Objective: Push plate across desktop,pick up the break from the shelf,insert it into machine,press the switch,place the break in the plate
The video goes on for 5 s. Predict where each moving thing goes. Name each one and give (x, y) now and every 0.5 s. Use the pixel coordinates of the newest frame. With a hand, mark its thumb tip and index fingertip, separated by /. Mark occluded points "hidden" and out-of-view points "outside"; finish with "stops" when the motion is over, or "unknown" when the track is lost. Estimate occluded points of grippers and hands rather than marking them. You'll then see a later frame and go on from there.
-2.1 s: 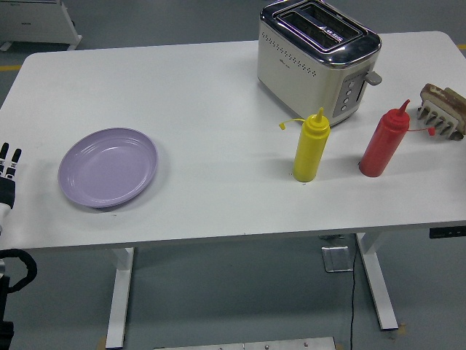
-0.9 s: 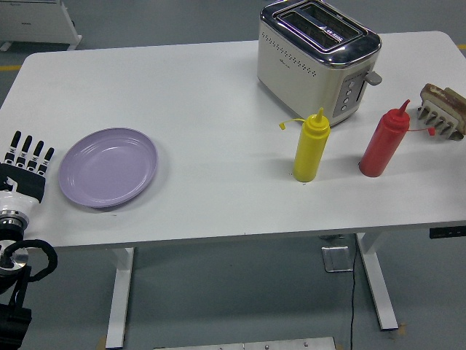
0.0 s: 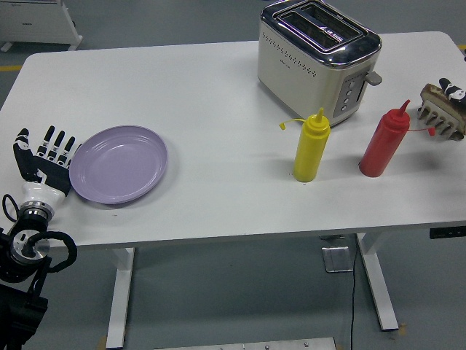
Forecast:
purple plate: (119, 165) (137, 161) (159, 158) (179, 159) (199, 161) (208, 163) stops
slice of bread: (444, 111) (444, 111) (444, 111) (444, 111) (444, 111) (443, 102) (438, 78) (428, 45) (403, 13) (349, 2) (315, 3)
left robot hand: (25, 129)/(52, 126) (48, 124)/(75, 122) (74, 118)/(100, 117) (98, 115)/(124, 114) (120, 112)/(146, 113) (127, 110)/(152, 111) (106, 108)/(133, 106) (52, 111)/(77, 97) (0, 117)/(22, 88) outside outside
right robot hand: (441, 80)/(465, 52) (425, 111)/(457, 73) (424, 106)/(450, 66) (427, 103)/(440, 79) (433, 101)/(438, 86) (438, 90)/(443, 76) (445, 59)/(450, 47) (448, 23)/(451, 16) (449, 0)/(451, 0) outside outside

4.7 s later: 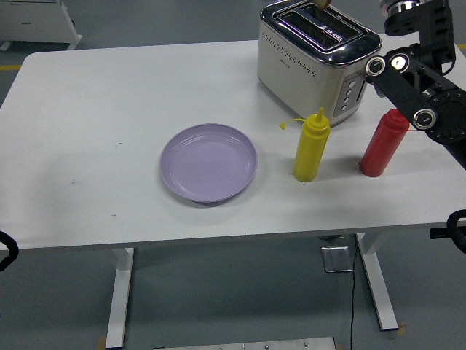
slice of bread: (322, 1) (311, 4) (315, 11) (319, 19) (317, 25) (311, 28) stops
right robot hand: outside outside outside (321, 1)/(329, 0) (313, 2)/(326, 0) (314, 1)/(328, 0) (364, 0)/(370, 0) (399, 1)/(395, 0) (407, 21)/(391, 15) (403, 48)/(384, 45) (394, 64)/(375, 63)

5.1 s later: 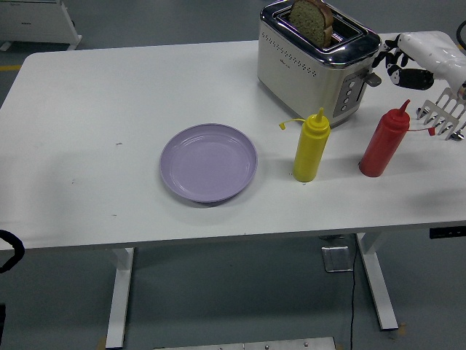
slice of bread: (311, 28) (311, 28) (310, 30) (310, 36) (309, 42) (309, 42) (310, 34) (310, 28) stops
grey toaster lever: (372, 79) (372, 79) (371, 83) (369, 90) (366, 97) (366, 100) (370, 87) (371, 82) stops
right robot hand: (392, 66)/(373, 66) (388, 75)/(368, 73) (386, 79)/(366, 77) (382, 87)/(363, 85) (380, 94)/(360, 92) (379, 98)/(360, 96) (387, 82)/(366, 81) (417, 60)/(403, 55) (399, 23)/(406, 16) (363, 3)/(377, 0) (326, 3)/(338, 0)

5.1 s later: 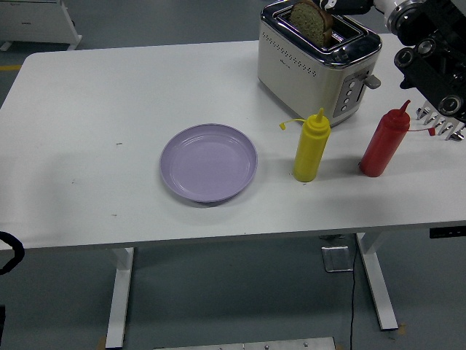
slice of bread: (310, 28) (310, 28) (310, 28) (310, 29) (309, 28) (307, 25) (307, 16) (309, 6) hidden (186, 63) (186, 114)
right robot hand: (320, 4)/(331, 0) (303, 13)/(320, 0) (302, 19)/(320, 3) (303, 23)/(319, 6) (304, 23)/(318, 7) (306, 17)/(316, 4) (304, 14)/(314, 1) outside outside (179, 34)/(177, 15) (174, 90)/(168, 71)

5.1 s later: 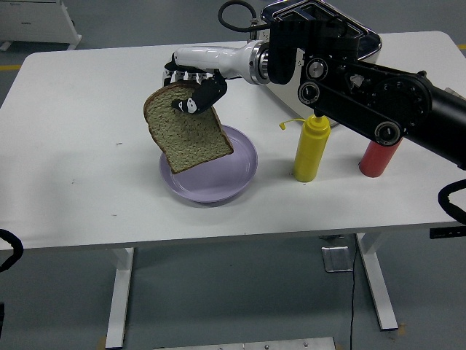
slice of bread: (186, 127) (187, 146) (198, 146) (206, 147) (209, 147) (206, 145) (201, 144) (202, 149) stops
right robot hand: (173, 104)/(166, 85) (172, 123)/(165, 104) (185, 124)/(180, 106) (193, 125)/(190, 107) (198, 125)/(194, 108) (197, 125)/(192, 106) (195, 125)/(185, 96) (190, 104)/(180, 62) (185, 77)/(177, 28) outside outside

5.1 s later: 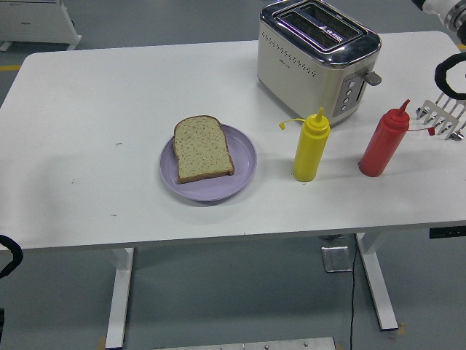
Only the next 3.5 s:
right robot hand: outside (451, 0)/(438, 0) (465, 29)/(462, 17) outside outside outside outside outside

